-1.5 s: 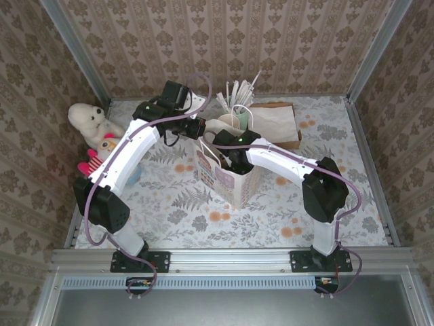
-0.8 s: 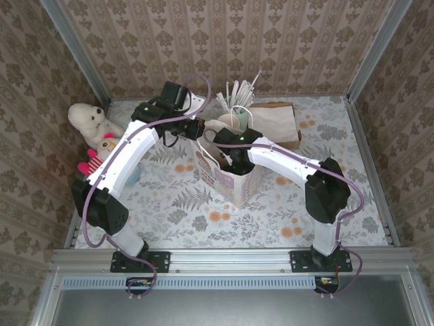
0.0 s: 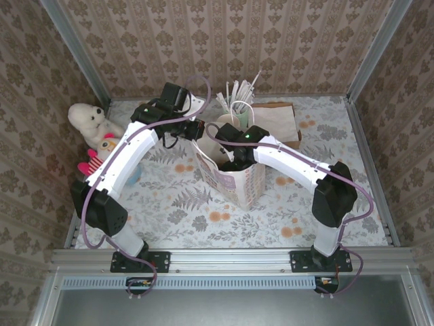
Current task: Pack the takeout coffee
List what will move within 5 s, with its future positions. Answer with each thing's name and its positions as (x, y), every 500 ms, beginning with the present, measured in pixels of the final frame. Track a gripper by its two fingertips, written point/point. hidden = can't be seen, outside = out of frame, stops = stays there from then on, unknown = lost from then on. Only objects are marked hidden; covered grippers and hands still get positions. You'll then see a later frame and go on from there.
printed white paper bag: (229, 163) (229, 162) (228, 162) (227, 162) (226, 161) (226, 161) (225, 161) (226, 160) (225, 157) stops
robot's left gripper: (201, 132)/(201, 132) (200, 132)/(200, 132) (201, 133)/(201, 133) (201, 133)/(201, 133) (200, 132)/(200, 132) (199, 131)/(199, 131) (199, 130)/(199, 130) (199, 130)/(199, 130) (199, 130)/(200, 130) (196, 133)/(196, 133) (196, 140)/(196, 140)
robot's right gripper: (228, 181)/(250, 169) (227, 178)/(249, 167) (223, 173)/(245, 162) (218, 159)/(241, 147) (218, 145)/(241, 130) (223, 138)/(247, 127) (239, 164)/(262, 157) (253, 162)/(275, 164) (253, 150)/(270, 157) (252, 146)/(253, 146) (254, 147)/(255, 147)

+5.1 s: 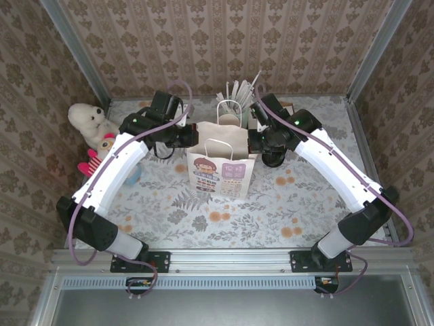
printed white paper bag: (222, 157) (212, 149) stops
paper-wrapped straw: (249, 91) (249, 91) (249, 91) (249, 91) (249, 91) (248, 91) (248, 90) (259, 85) (259, 94) (222, 117) (215, 130)
robot's left gripper: (196, 140)/(197, 140) (181, 138)/(183, 138) (179, 136)/(185, 134) (182, 135)/(195, 128) (185, 135)/(200, 128) (163, 131)/(183, 124) (158, 133)/(177, 125) (150, 135)/(171, 124) (140, 148)/(160, 133) (151, 152)/(170, 138) (156, 155)/(175, 140)
robot's right gripper: (254, 146)/(254, 146) (241, 133)/(242, 133) (239, 129)/(247, 128) (251, 109)/(275, 112) (266, 92)/(284, 99) (254, 76)/(262, 79) (257, 72)/(257, 72) (272, 61)/(272, 61) (281, 70)/(282, 70) (231, 99)/(231, 99) (209, 109)/(210, 109)

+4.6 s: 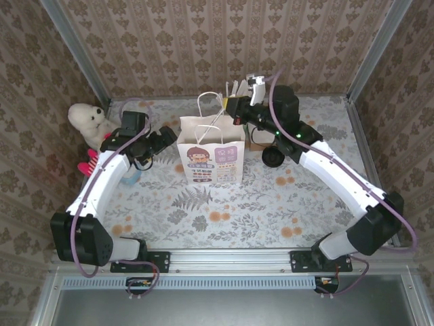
paper-wrapped straw: (214, 122) (216, 132) (218, 143) stops
white paper napkin: (273, 124) (273, 124) (273, 124) (273, 124) (273, 124) (273, 124) (273, 124) (273, 124) (272, 124) (275, 116) (281, 106)
robot's left gripper: (153, 154)/(172, 139) (155, 156)/(174, 141) (154, 156)/(173, 141) (151, 150)/(171, 137) (152, 136)/(171, 126) (162, 136)/(180, 129) (165, 135)/(184, 128) (171, 136)/(190, 130) (174, 137)/(193, 131) (171, 136)/(191, 131) (163, 132)/(185, 129)
robot's right gripper: (225, 100)/(226, 100) (205, 113)/(208, 112) (206, 124)/(214, 119) (217, 113)/(236, 105) (284, 111)/(308, 117) (285, 119)/(305, 120) (288, 120)/(299, 122) (286, 122)/(295, 125) (286, 120)/(291, 122) (289, 115)/(289, 115) (291, 96)/(291, 97)

